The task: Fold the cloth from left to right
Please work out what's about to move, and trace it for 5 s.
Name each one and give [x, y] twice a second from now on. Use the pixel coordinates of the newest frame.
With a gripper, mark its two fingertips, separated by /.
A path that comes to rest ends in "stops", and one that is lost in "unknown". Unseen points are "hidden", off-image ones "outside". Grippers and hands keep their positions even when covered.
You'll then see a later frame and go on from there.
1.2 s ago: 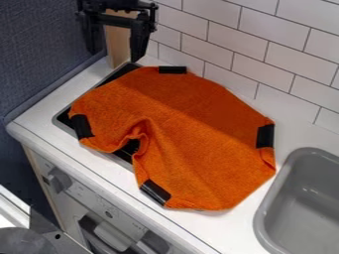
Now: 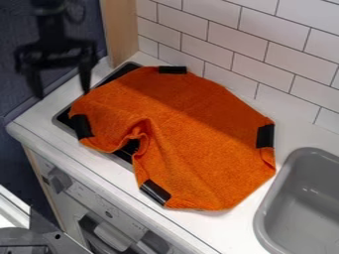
orange cloth with black tape: [177, 134] [177, 134] [178, 134] [178, 135] [179, 134] [187, 135] [195, 138] stops
black robot gripper: [40, 99]/[86, 94] [47, 128]/[85, 115] [57, 133]/[84, 124] [68, 138]/[84, 134] [75, 126]/[84, 123] [101, 108]/[108, 108] [173, 122]/[182, 121] [249, 144]/[260, 145] [239, 162]/[267, 168] [204, 150]/[246, 159] [169, 109]/[215, 114]

